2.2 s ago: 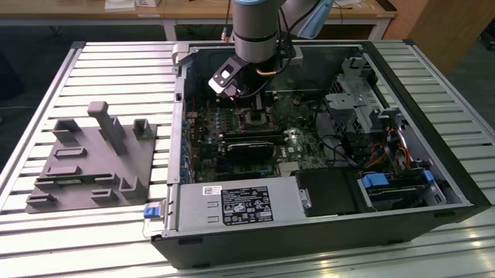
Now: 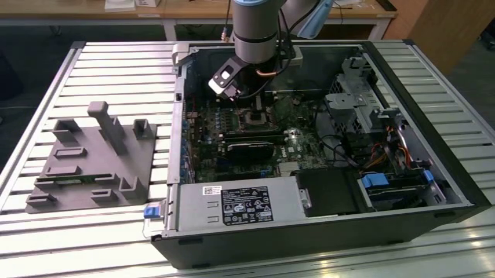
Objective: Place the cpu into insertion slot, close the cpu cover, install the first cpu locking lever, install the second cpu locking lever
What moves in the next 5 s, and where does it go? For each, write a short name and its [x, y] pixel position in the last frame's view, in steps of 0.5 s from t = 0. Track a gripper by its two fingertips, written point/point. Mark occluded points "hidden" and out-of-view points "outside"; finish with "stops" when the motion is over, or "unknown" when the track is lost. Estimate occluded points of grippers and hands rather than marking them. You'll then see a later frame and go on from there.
gripper: [256, 122]/[256, 121] [257, 121]/[257, 121] [257, 119]/[257, 119] [258, 115]/[258, 115] [258, 110]/[258, 110] [259, 107]/[259, 107] stops

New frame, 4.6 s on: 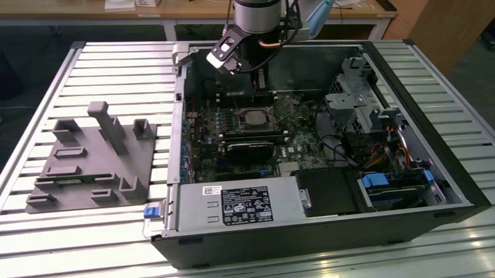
gripper: [259, 105]/[259, 105] [260, 105]/[260, 105] [266, 105]/[266, 105] [274, 104]/[274, 104] [282, 104]/[282, 103] [291, 103]/[291, 103] [299, 103]/[299, 102] stops

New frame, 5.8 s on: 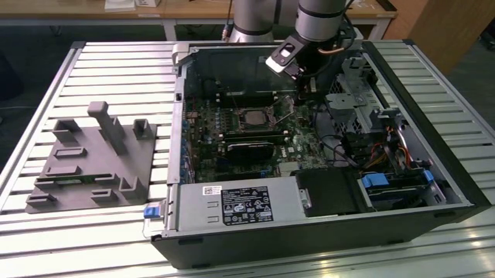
metal cpu locking lever: [282, 118] [282, 118] [282, 118] [282, 118] [281, 117] [280, 116] [278, 115] [277, 115] [275, 115] stops
gripper: [299, 108]/[299, 107] [298, 108]/[298, 108] [298, 108]/[298, 108] [297, 108]/[297, 108] [293, 109]/[293, 108] [290, 109]/[290, 109] [288, 109]/[288, 109] [283, 109]/[283, 109] [278, 109]/[278, 109] stops

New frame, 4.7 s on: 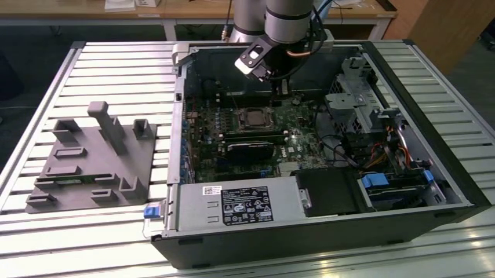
metal cpu locking lever: [272, 114] [272, 114] [271, 115] [269, 115] [268, 116] [266, 117] stops
gripper: [276, 109]/[276, 109] [276, 109]/[276, 109] [272, 110]/[272, 109] [268, 111]/[268, 110] [265, 113]/[265, 113] [261, 115]/[261, 115] [258, 117]/[258, 116] stops

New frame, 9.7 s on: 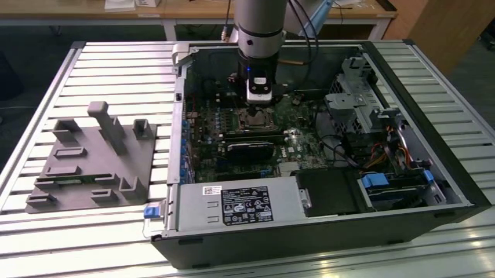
gripper: [254, 117]/[254, 117] [254, 117]/[254, 117] [254, 118]/[253, 118] [253, 118]/[253, 118] [253, 118]/[253, 118] [254, 118]/[253, 118] [255, 118]/[255, 118] [255, 119]/[254, 119] [252, 120]/[252, 120] [248, 120]/[248, 120] [245, 121]/[245, 121]

